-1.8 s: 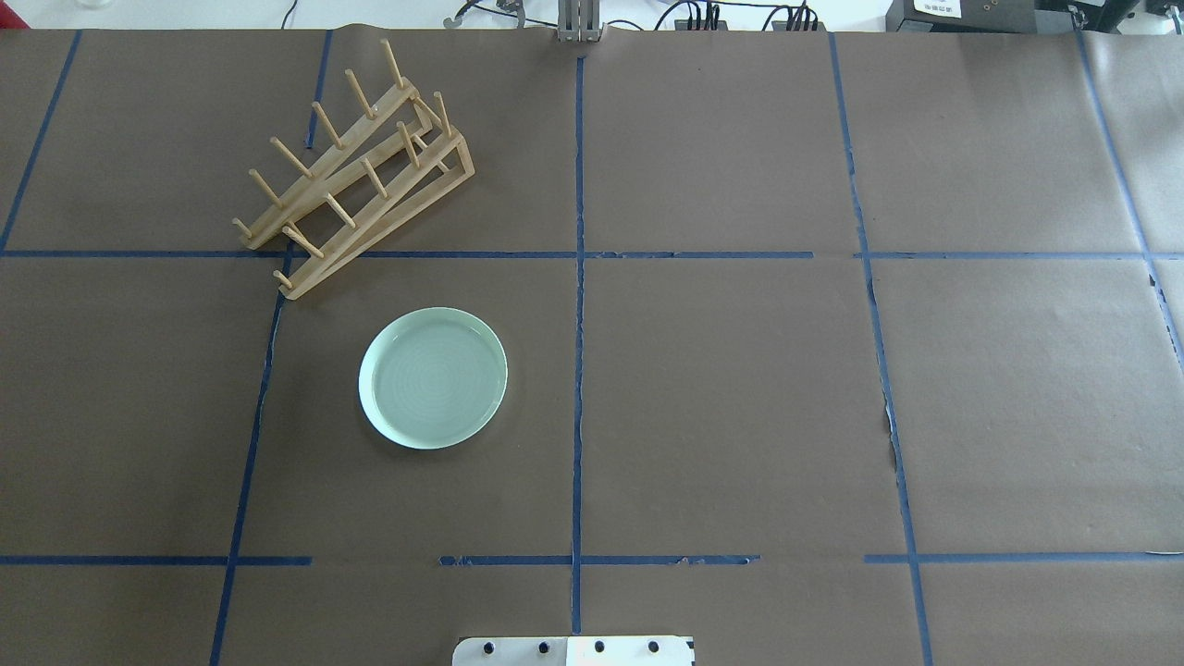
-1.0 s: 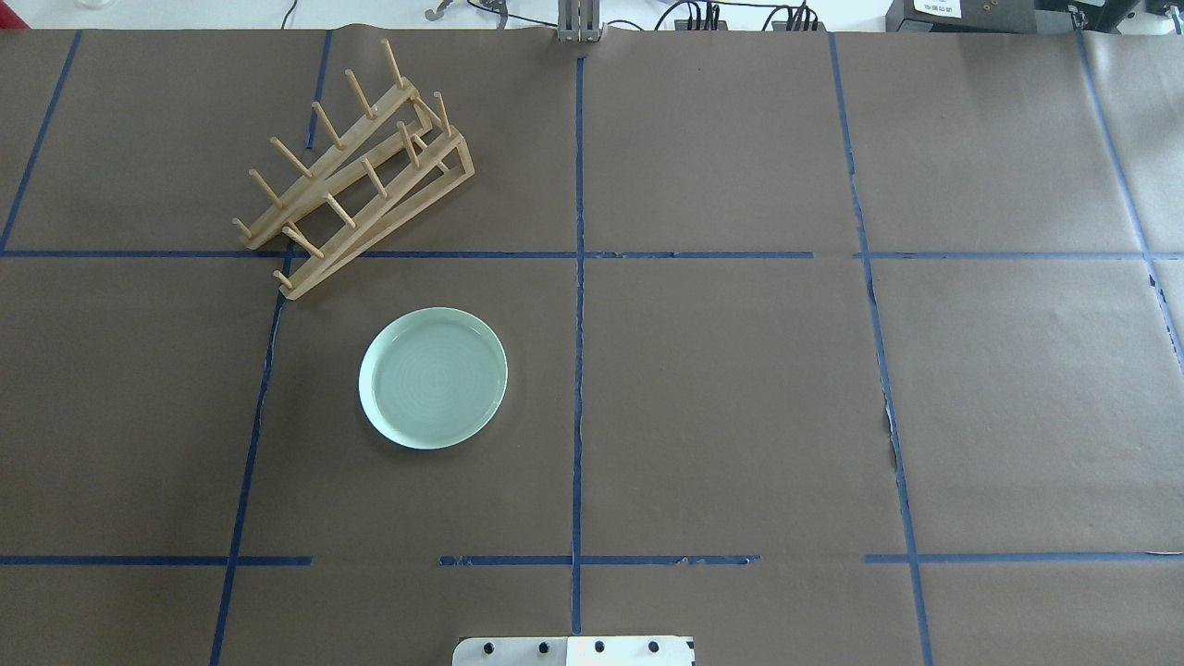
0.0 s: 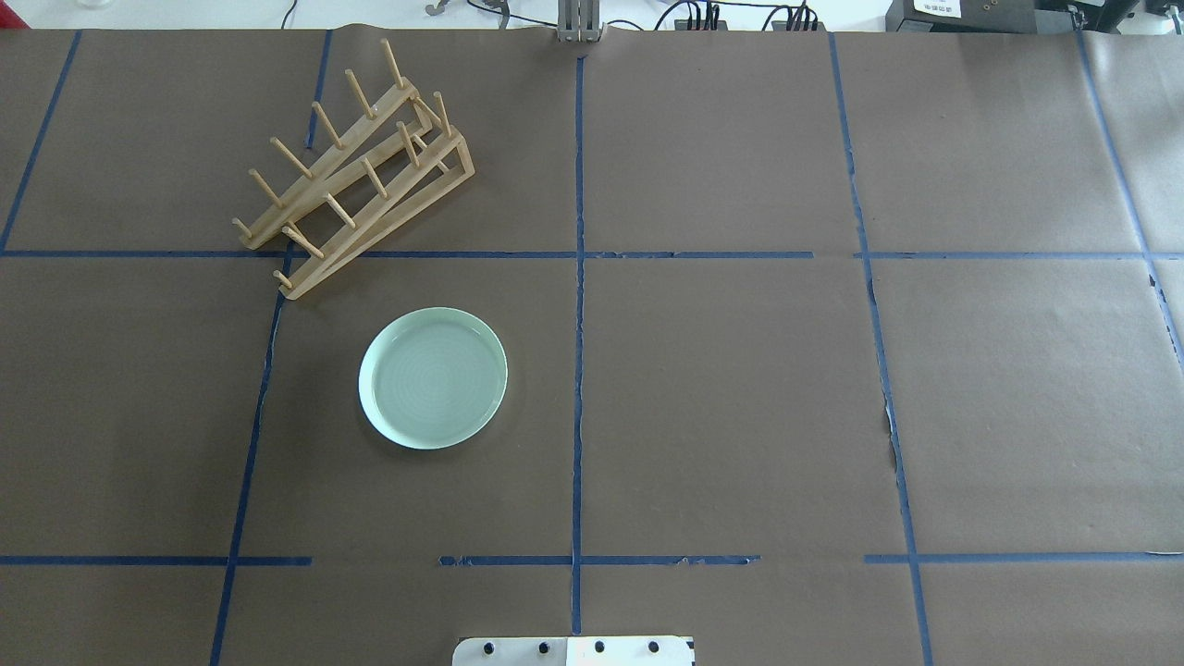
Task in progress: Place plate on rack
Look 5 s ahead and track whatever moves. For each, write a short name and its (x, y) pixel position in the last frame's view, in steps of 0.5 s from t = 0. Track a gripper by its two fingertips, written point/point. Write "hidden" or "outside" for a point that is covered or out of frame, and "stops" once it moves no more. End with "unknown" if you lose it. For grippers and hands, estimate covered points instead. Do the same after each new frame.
pale green plate: (433, 377) (433, 377) (433, 377) (433, 377) (433, 377) (433, 377) (433, 377) (429, 369) (444, 284) (451, 169) (411, 83)
robot's left gripper: outside (103, 261)/(176, 246) (340, 320)/(411, 301) (451, 344)/(518, 328) (467, 364)/(521, 354) (470, 367)/(515, 358) (475, 367)/(508, 361) (492, 364)/(494, 364) (509, 263)/(511, 262) (478, 100)/(479, 98) outside

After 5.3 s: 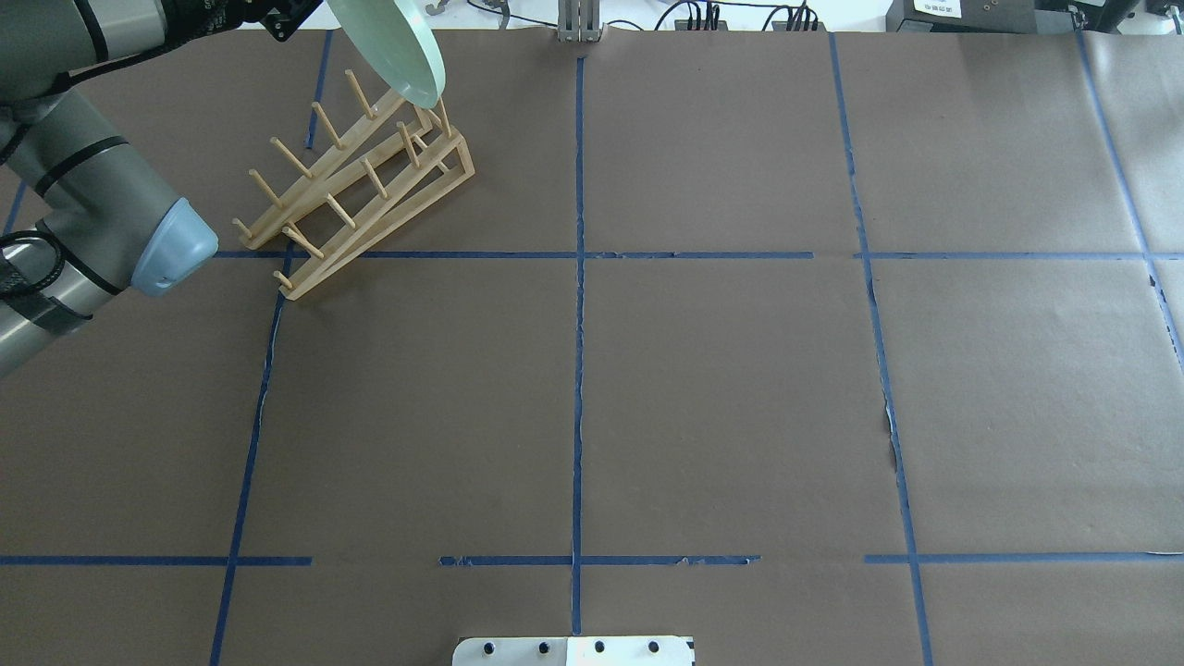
pale green plate: (385, 28) (383, 36) (382, 44) (383, 54) (388, 69) (397, 81) stops
robot's left gripper: outside outside outside (383, 8)/(384, 6) (392, 31)/(393, 29) (399, 45)/(399, 44) (379, 50)/(401, 12) (230, 31)/outside (38, 84)/(110, 82) outside outside

